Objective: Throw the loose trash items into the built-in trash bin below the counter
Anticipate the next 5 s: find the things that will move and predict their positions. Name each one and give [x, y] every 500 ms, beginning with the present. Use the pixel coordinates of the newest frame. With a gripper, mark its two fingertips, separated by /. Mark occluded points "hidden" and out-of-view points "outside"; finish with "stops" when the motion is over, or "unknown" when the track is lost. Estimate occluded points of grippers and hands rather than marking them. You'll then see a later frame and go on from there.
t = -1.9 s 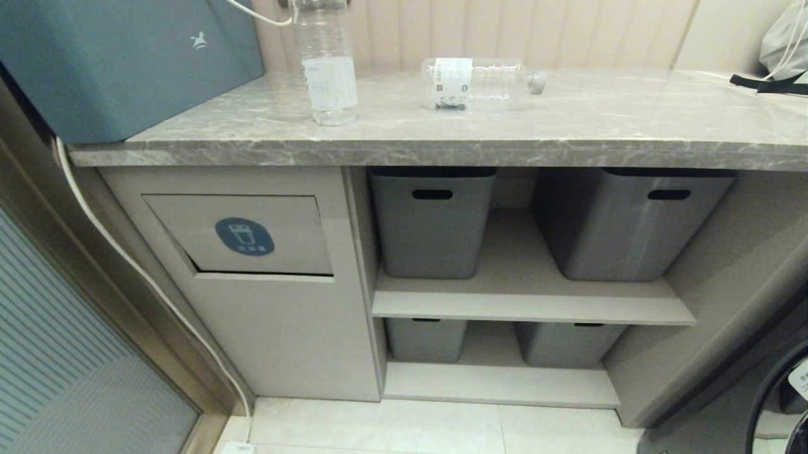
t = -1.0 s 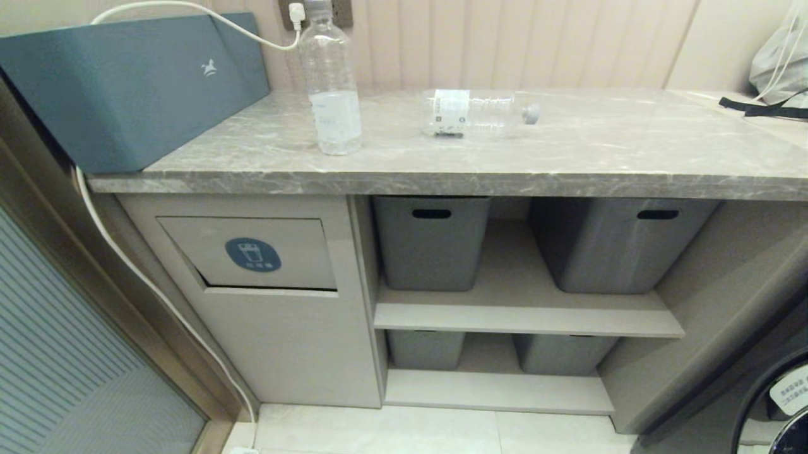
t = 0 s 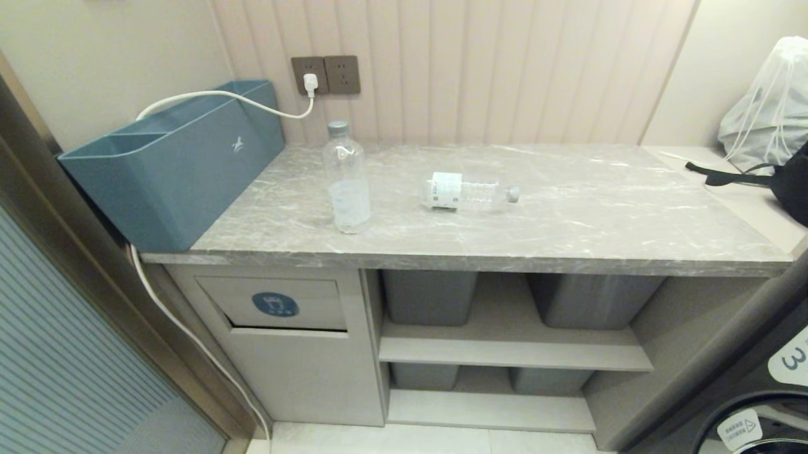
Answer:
clear plastic bottle with white label: [346, 179] [349, 200] [350, 202] [350, 202] [350, 202] [350, 202] [349, 202] [348, 200] [346, 198] [324, 203] [234, 221]
clear plastic bottle with printed label: [467, 193] [465, 211] stops
robot's left gripper: outside outside outside [179, 249]/[216, 264] [260, 219]/[303, 239] [305, 206]/[346, 225] [322, 201]/[362, 220] [330, 191]/[370, 208] [344, 189]/[372, 201] [344, 188]/[364, 194] [276, 156]/[301, 143]

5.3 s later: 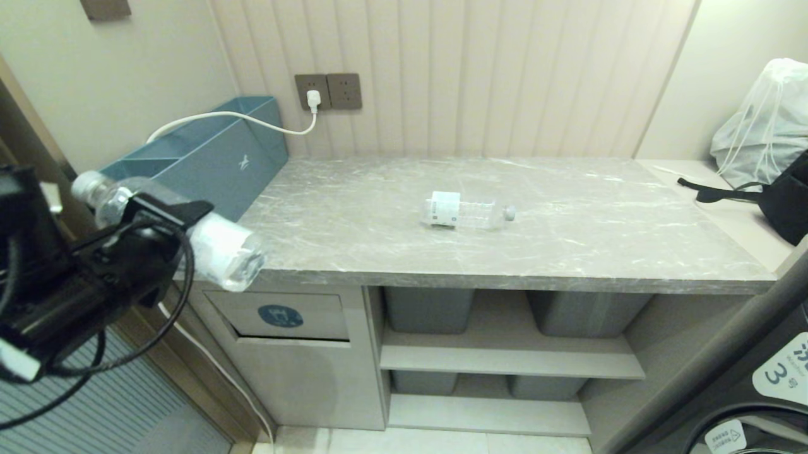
clear plastic bottle with white label: [174, 233] [158, 286] [143, 338] [139, 371] [184, 329] [214, 301] [233, 283] [248, 270] [256, 264] [263, 258] hidden
clear plastic bottle with printed label: [465, 212] [467, 196] [469, 179] [472, 160] [477, 126] [478, 112] stops
trash bin flap with blue logo: [279, 315] [274, 305] [269, 295] [263, 283] [254, 261] [250, 252] [250, 252] [250, 249] [251, 243] [253, 235] [254, 230]
robot's left gripper: [195, 231]/[211, 200] [145, 305]/[150, 267] [132, 359]/[142, 321] [153, 376]/[161, 338] [199, 353]/[202, 319] [219, 294]/[220, 266] [243, 281]/[243, 256] [259, 277]/[258, 254] [265, 269]/[264, 247] [270, 269]/[268, 237] [273, 272]/[271, 233]

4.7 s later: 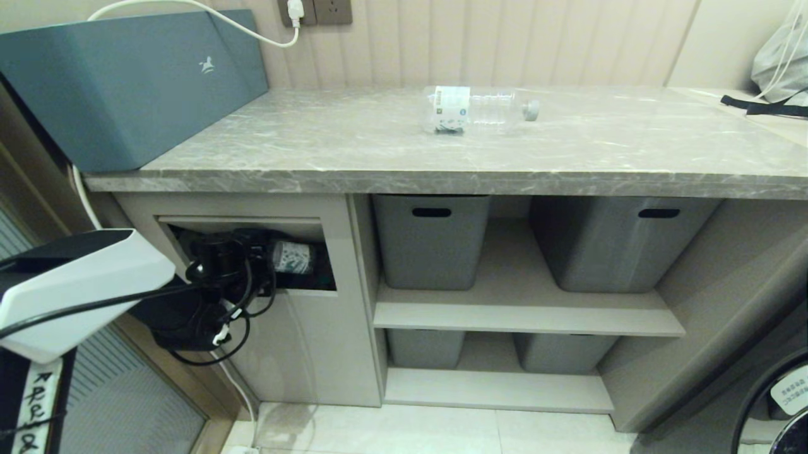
clear plastic bottle with printed label: [478, 112] [478, 112] [478, 112] [478, 112] [478, 112] [478, 112] [478, 112] [478, 112] [479, 113] [480, 117] [491, 136]
trash bin flap with blue logo: [254, 231] [254, 230] [250, 245] [249, 253] [250, 252] [250, 252] [250, 252] [250, 252] [249, 254] [244, 262] [217, 303]
robot's left gripper: [272, 269]/[269, 234] [274, 272]/[271, 232] [268, 279]/[267, 246] [234, 287]/[234, 286] [172, 290]/[174, 289] [141, 425]/[143, 425] outside outside outside stops

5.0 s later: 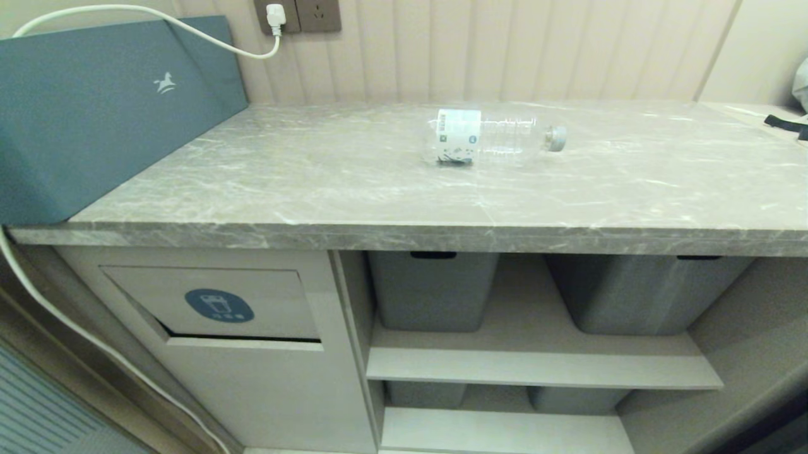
clear plastic bottle with printed label: [491, 136] [492, 149] [484, 197] [478, 232] [473, 263] stops
trash bin flap with blue logo: [217, 303] [216, 313] [234, 340] [246, 360] [258, 377] stops
robot's left gripper: outside outside outside outside outside outside [153, 201]/[155, 203] [356, 148]/[367, 157] [437, 156]/[462, 185] [457, 187]/[480, 227] [451, 211]/[468, 251]

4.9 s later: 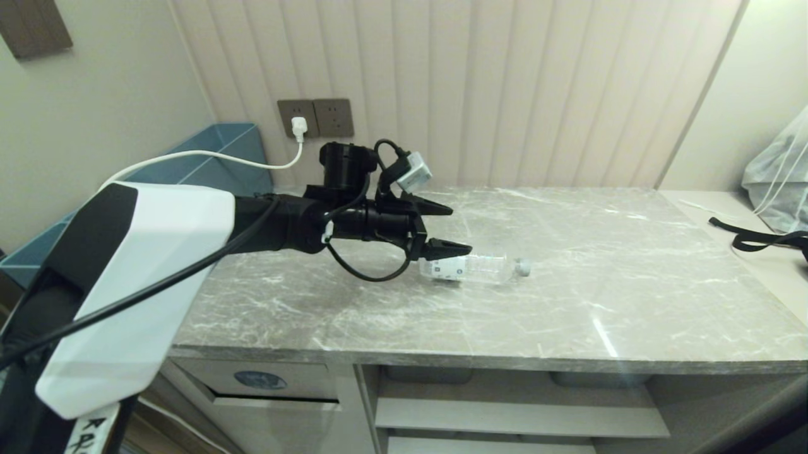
clear plastic bottle with printed label: [473, 264] [473, 264] [474, 263] [474, 263] [475, 263] [474, 261] [473, 260] [444, 230] [359, 261] [277, 279] [208, 294]
robot's left gripper: [452, 209]/[470, 249] [450, 222]/[464, 260] [450, 228]/[465, 268] [450, 242]/[464, 280] [452, 247]/[466, 285] [454, 254]/[464, 279] [453, 250]/[462, 273] [426, 221]/[436, 243] [349, 256]/[360, 287] [232, 255]/[265, 280] [184, 287]/[223, 304]

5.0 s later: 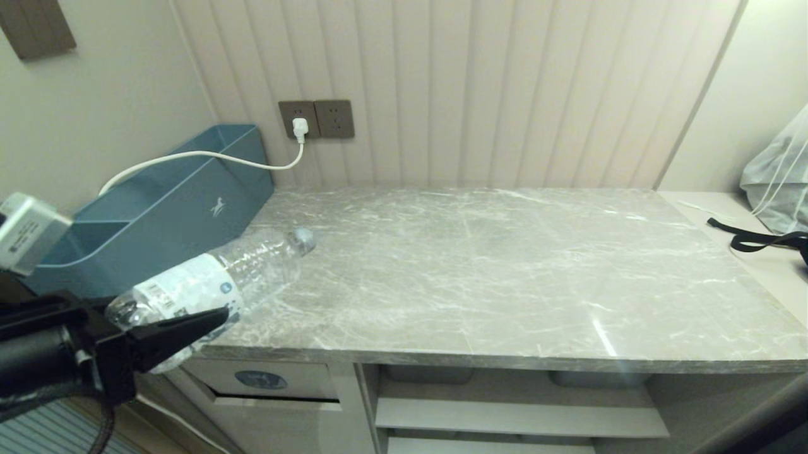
clear plastic bottle with printed label: [208, 294] [177, 314] [91, 280] [17, 315] [75, 405] [133, 401] [148, 362] [155, 318] [179, 286] [211, 274] [229, 272]
trash bin flap with blue logo: [258, 378] [249, 365] [237, 345] [219, 318] [199, 286] [188, 270] [186, 266] [192, 251] [199, 235] stops
robot's left gripper: [184, 287]/[223, 304] [148, 318]/[189, 324] [66, 278]/[118, 287] outside outside [96, 434]/outside [122, 381]/[159, 371] [134, 331]/[165, 309] [166, 304]/[185, 275] [207, 288]/[214, 254] [228, 287]/[228, 253]

